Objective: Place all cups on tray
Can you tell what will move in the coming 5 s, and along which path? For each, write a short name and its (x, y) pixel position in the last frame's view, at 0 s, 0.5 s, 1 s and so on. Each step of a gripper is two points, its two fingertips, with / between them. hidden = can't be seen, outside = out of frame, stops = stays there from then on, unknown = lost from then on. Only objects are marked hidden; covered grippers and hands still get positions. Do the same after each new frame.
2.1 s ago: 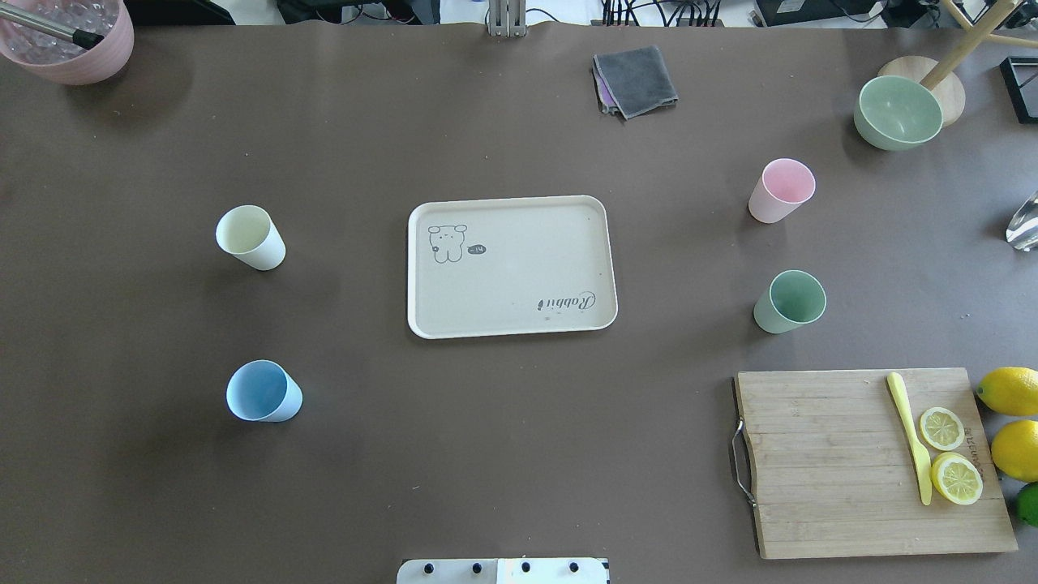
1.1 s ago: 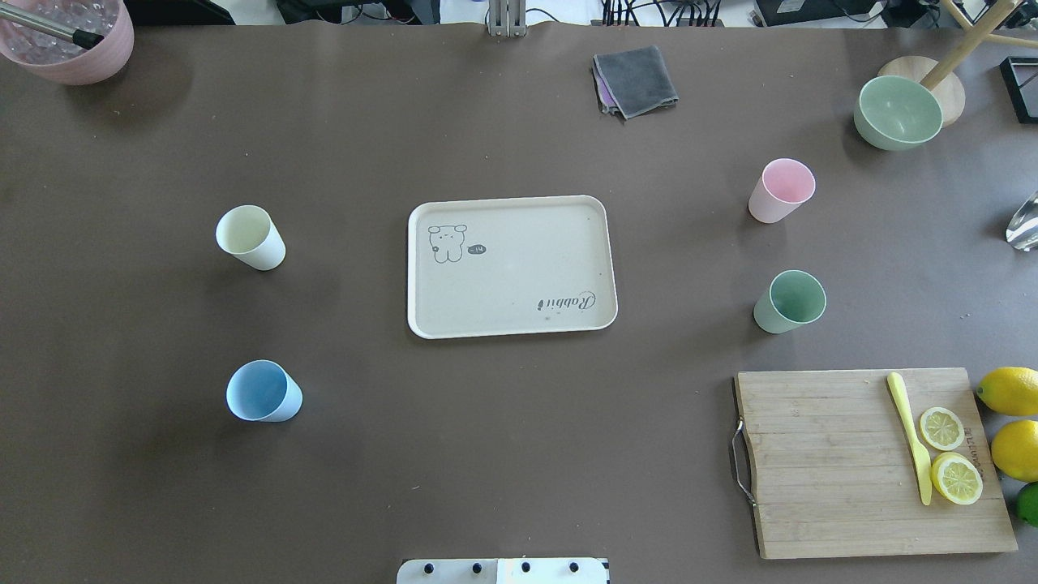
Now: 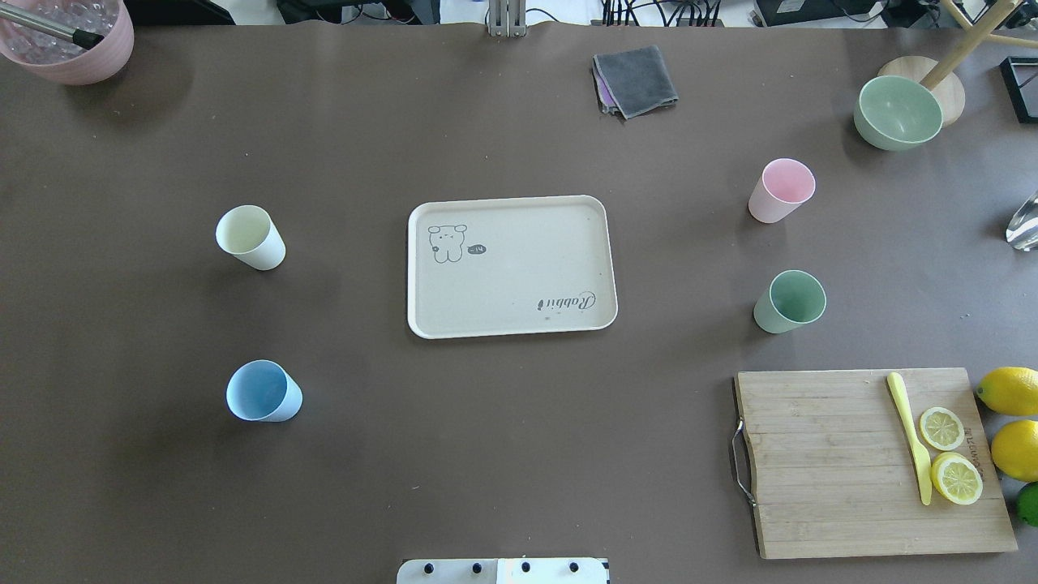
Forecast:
robot's left gripper: outside outside outside outside outside outside outside outside/(51, 150) stops
robot's right gripper: outside outside outside outside outside outside outside (936, 222)/(994, 215) (830, 245)/(887, 245) (791, 269)/(847, 270) (794, 290)/(849, 290)

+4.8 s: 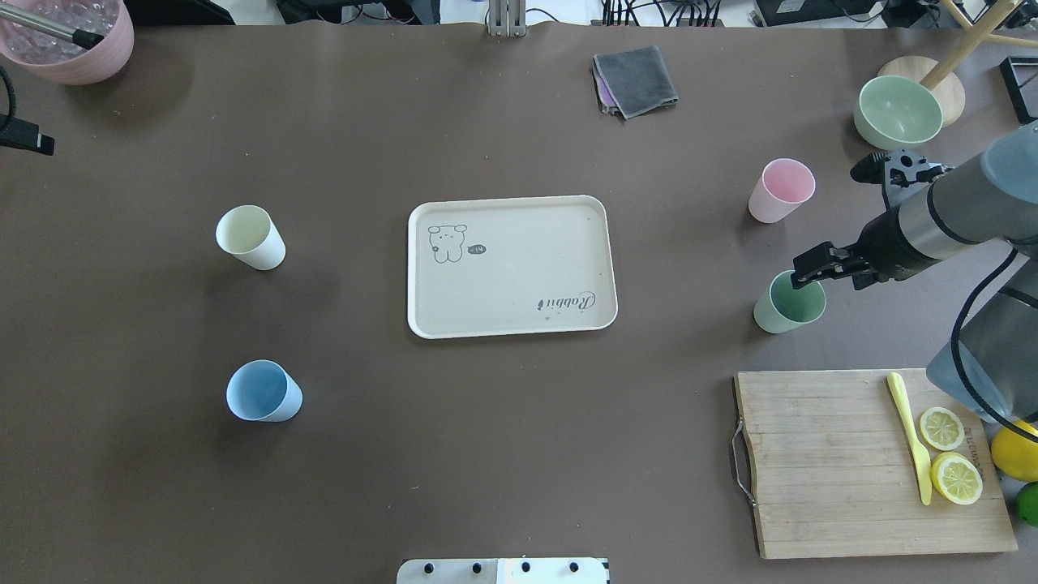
green cup: (790, 302) (789, 304) (787, 306) (756, 273) (685, 246) (624, 239) (596, 249) (568, 260) (560, 263) stops
robot's left gripper: outside/(47, 146) outside/(48, 146) outside/(49, 145) outside/(49, 145) outside/(50, 144) outside/(54, 144) outside/(61, 146) (33, 149)/(95, 153) (101, 190)/(160, 190) (160, 290)/(218, 291) (199, 350)/(256, 353)
robot's right gripper: (793, 280)/(850, 281) (792, 298)/(845, 298) (805, 307)/(812, 307) (786, 280)/(788, 280) (705, 242)/(707, 242) (624, 246)/(626, 246) (582, 262)/(584, 262) (572, 257)/(592, 259) (578, 205)/(638, 216) (663, 141)/(725, 152) (746, 100)/(809, 107)

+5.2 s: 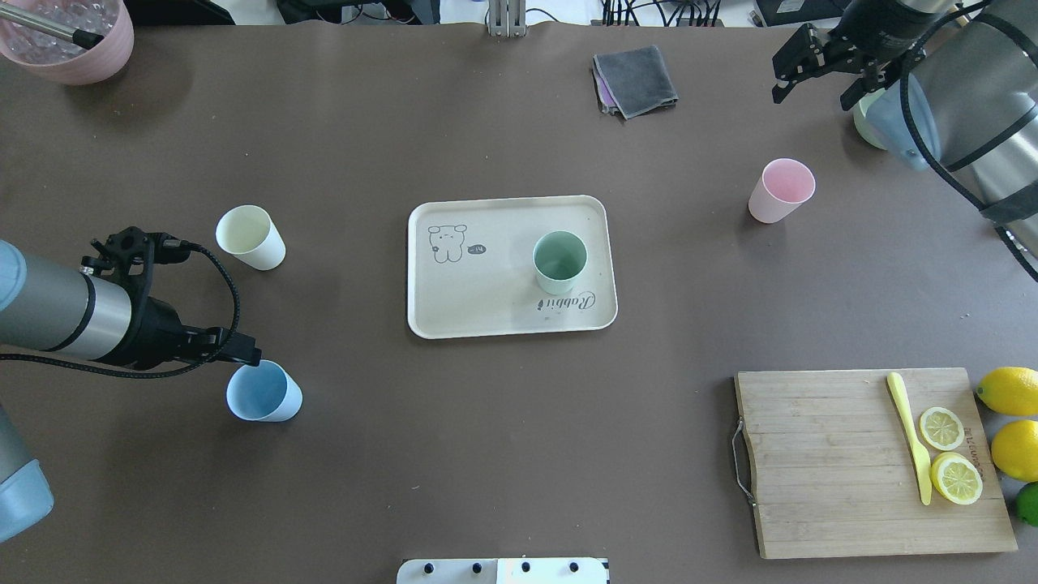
blue cup: (263, 391) (263, 391) (263, 391) (275, 379) (293, 329) (311, 275) (328, 238) (342, 229) (394, 246) (424, 262) (450, 279)
pink cup: (782, 190) (782, 190) (782, 190) (782, 190) (782, 190) (782, 190) (779, 190) (772, 191) (768, 158) (731, 151) (689, 150)
robot's left gripper: (200, 355)/(256, 357) (203, 368)/(257, 371) (221, 379)/(270, 382) (252, 378)/(254, 378) (291, 319)/(293, 319) (303, 260)/(305, 260) (294, 243)/(296, 243) (314, 233)/(316, 233) (368, 247)/(370, 246) (420, 267)/(421, 267) (433, 283)/(437, 283)
robot's right gripper: (775, 98)/(838, 105) (818, 99)/(881, 104) (836, 101)/(899, 105) (853, 125)/(916, 128) (837, 149)/(899, 149) (803, 172)/(859, 170) (787, 189)/(840, 188) (788, 192)/(797, 192) (790, 162)/(792, 162) (766, 137)/(768, 138) (718, 142)/(720, 143)

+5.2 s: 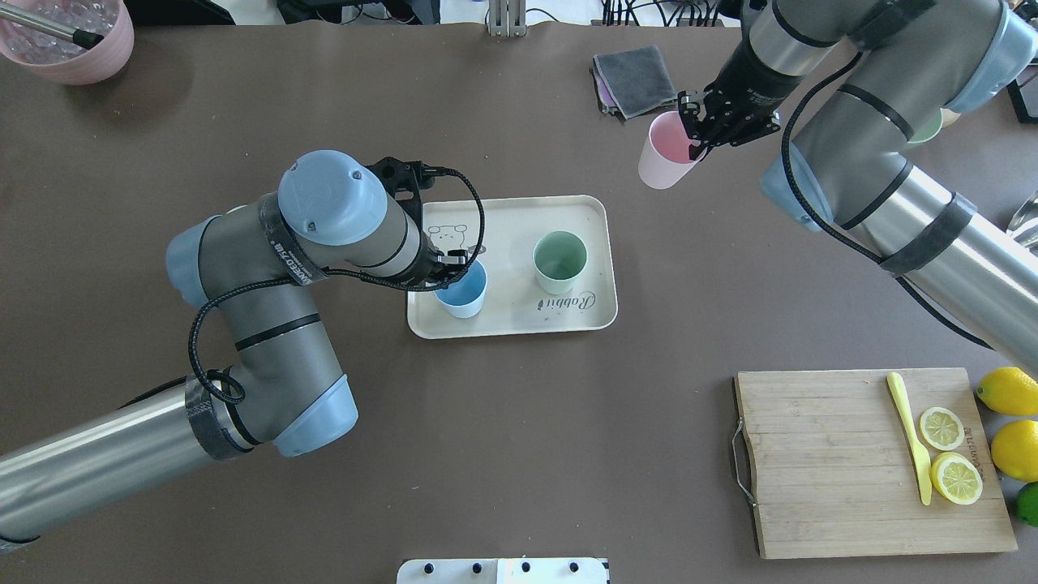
pink cup: (671, 149) (609, 190) (570, 205) (558, 209) stops
cream cup: hidden (250, 237) (250, 237) (250, 237) (250, 237) (250, 237) (250, 237) (250, 237) (294, 210) (363, 198) (427, 219)
robot's left gripper: (426, 280)/(441, 279) (350, 208)/(411, 204) (214, 145)/(279, 146) (129, 137)/(193, 144) (124, 163)/(186, 170) (163, 196)/(223, 202) (180, 211)/(236, 217) (208, 233)/(253, 238) (262, 219)/(264, 219) (339, 194)/(341, 194) (408, 225)/(410, 225)
robot's right gripper: (692, 155)/(694, 156) (627, 193)/(629, 194) (592, 210)/(594, 210) (582, 208)/(584, 208) (566, 197)/(595, 202) (576, 142)/(635, 159) (621, 118)/(681, 139) (652, 107)/(712, 126) (692, 105)/(752, 122) (791, 129)/(849, 140) (846, 132)/(906, 136)

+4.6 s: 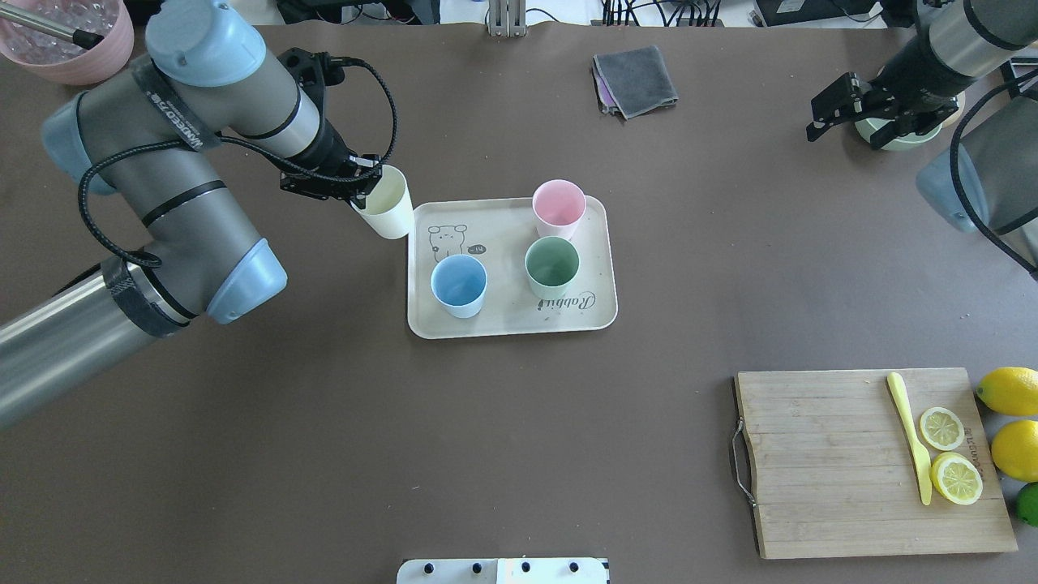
cream cup: (383, 201) (437, 222) (451, 224) stops
robot's left gripper: (362, 204)/(364, 204) (414, 226)/(416, 226) (426, 224)/(428, 224) (424, 233)/(441, 232) (372, 211)/(428, 207) (247, 142)/(310, 149) (88, 122)/(155, 132) outside outside outside outside
robot's right gripper: (811, 136)/(870, 143) (859, 129)/(919, 133) (923, 126)/(988, 127) (1000, 129)/outside outside outside outside outside outside outside outside

